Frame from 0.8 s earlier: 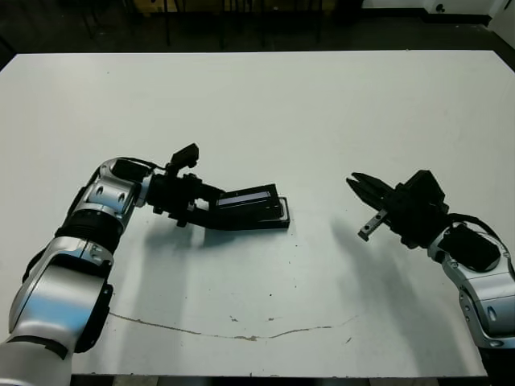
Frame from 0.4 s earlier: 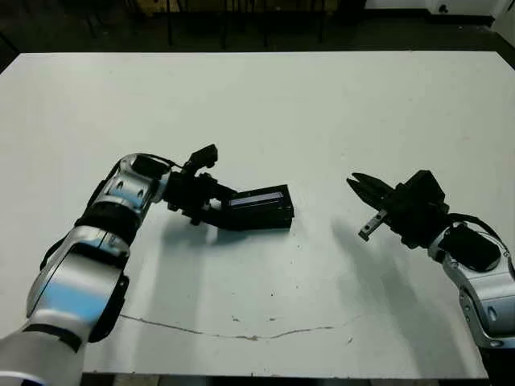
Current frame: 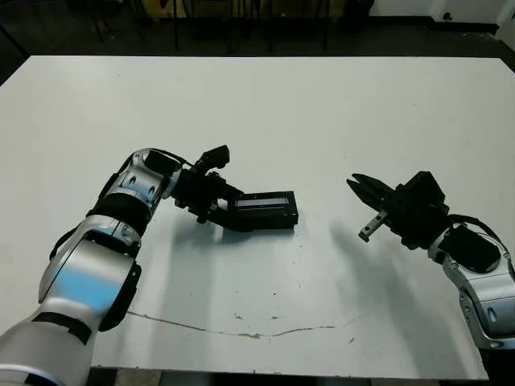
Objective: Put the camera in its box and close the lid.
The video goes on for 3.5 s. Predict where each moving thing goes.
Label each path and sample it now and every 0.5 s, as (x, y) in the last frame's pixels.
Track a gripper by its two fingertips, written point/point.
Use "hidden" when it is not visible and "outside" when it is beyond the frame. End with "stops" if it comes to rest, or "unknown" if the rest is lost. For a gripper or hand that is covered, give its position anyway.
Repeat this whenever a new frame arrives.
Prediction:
black box lid: (265, 208) (260, 210) (255, 211) stops
left gripper: (253, 200)/(253, 229) (249, 200)/(250, 231) (242, 198)/(245, 232) (214, 188)/(220, 232) (208, 163)/(227, 194) (232, 158)/(256, 166) (265, 190)/(271, 191) (261, 193)/(267, 194)

